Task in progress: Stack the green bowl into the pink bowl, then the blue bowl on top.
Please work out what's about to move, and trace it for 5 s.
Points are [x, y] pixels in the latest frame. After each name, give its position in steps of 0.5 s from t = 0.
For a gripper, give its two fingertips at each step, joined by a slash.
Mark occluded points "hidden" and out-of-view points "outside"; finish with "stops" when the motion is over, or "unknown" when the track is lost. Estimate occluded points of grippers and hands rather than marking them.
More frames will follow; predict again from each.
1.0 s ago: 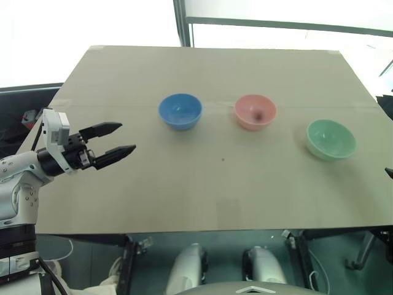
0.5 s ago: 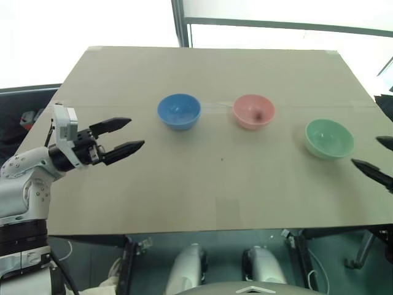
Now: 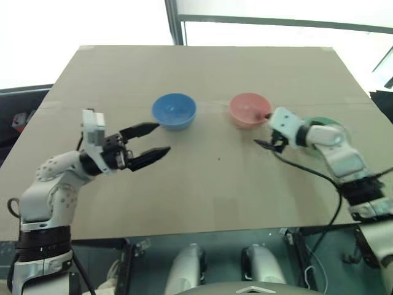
pink bowl: [251, 111] [249, 120] [246, 142] [248, 151] [248, 151] [248, 151] [248, 151] [250, 151] stops
green bowl: [330, 140] [330, 140] [330, 140] [330, 140] [330, 140] [309, 120] [251, 147] [252, 147] [254, 147] stops
blue bowl: [179, 111] [179, 111] [179, 111] [179, 111] [179, 111] [179, 111] [179, 111] [185, 107] [191, 103] [217, 96] [264, 105]
left gripper: [160, 124]/[171, 147] [159, 130]/[171, 154] [162, 133]/[174, 157] [169, 130]/[179, 155] [177, 128]/[187, 152] [171, 130]/[183, 154] [163, 116]/[181, 136] [176, 113]/[189, 130] [190, 111]/[198, 123] [219, 116]/[225, 123] [255, 128]/[259, 137]
right gripper: [265, 116]/[254, 140] [257, 125]/[245, 144] [253, 147]/[244, 162] [282, 130]/[271, 159] [319, 139]/[307, 154] [303, 130]/[289, 138] [243, 148]/[238, 168] [255, 133]/[246, 154] [267, 118]/[254, 141] [302, 115]/[282, 135] [352, 155]/[330, 174]

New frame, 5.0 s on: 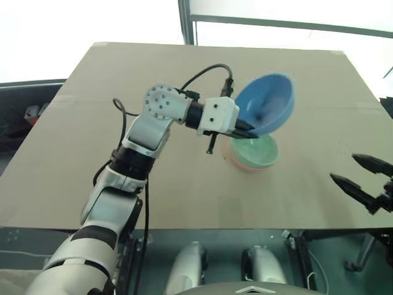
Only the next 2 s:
blue bowl: [264, 105] [260, 148] [257, 143] stops
left gripper: [255, 128]/[259, 137] [261, 130]/[249, 158] [193, 75]/[203, 98] [167, 128]/[179, 145] [155, 148]/[168, 163]
right gripper: [352, 155]/[330, 174] [362, 149]/[337, 171] [347, 150]/[325, 176] [370, 162]/[351, 185] [381, 167]/[362, 189]

